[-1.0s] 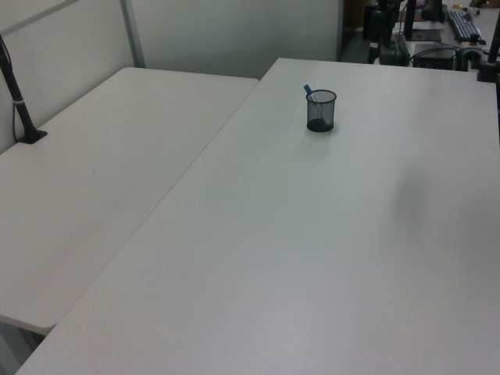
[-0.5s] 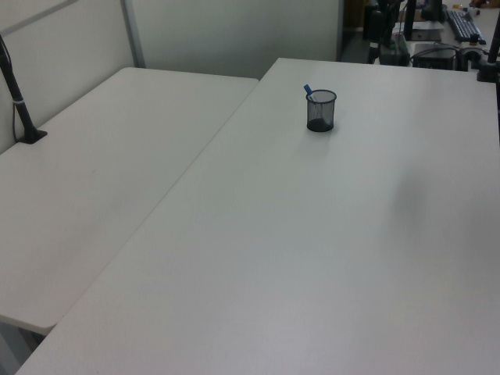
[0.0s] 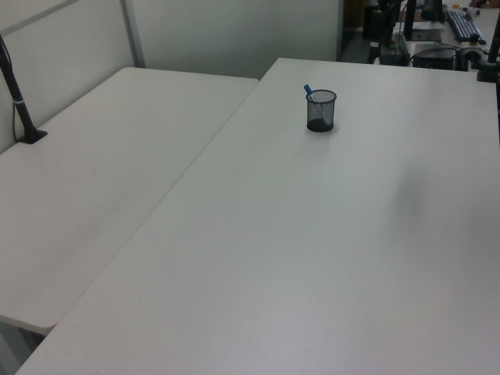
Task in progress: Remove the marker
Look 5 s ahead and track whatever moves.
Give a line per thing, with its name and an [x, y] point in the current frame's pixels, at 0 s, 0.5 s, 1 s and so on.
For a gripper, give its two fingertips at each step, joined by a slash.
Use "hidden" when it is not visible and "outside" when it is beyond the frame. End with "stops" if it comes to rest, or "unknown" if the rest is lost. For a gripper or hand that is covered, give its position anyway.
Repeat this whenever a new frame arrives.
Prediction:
blue and white marker: [316, 105] [316, 105] [316, 105] [316, 105] [316, 105] [317, 106] [318, 87] [331, 57] [357, 102] [357, 154] [348, 172]
gripper: [385, 44]/[374, 56] [361, 42]/[350, 56] [324, 55]/[309, 69] [316, 73]/[301, 86] [314, 79]/[302, 91] [309, 87]/[305, 90] [307, 66]/[304, 68] [322, 28]/[318, 30] [340, 89]/[337, 91] [337, 145]/[335, 147] [326, 165]/[324, 168]

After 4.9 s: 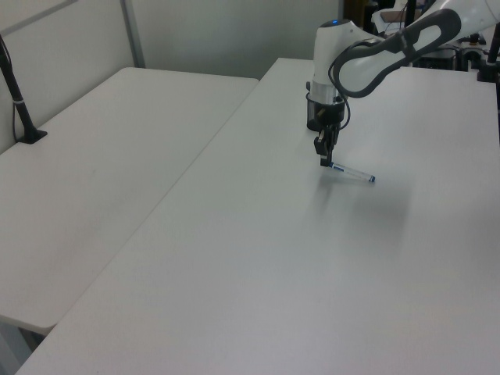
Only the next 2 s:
gripper: [327, 163]/[325, 166] [327, 161]/[320, 169] [334, 108]/[320, 121] [386, 40]/[368, 51] [385, 40]/[368, 52]

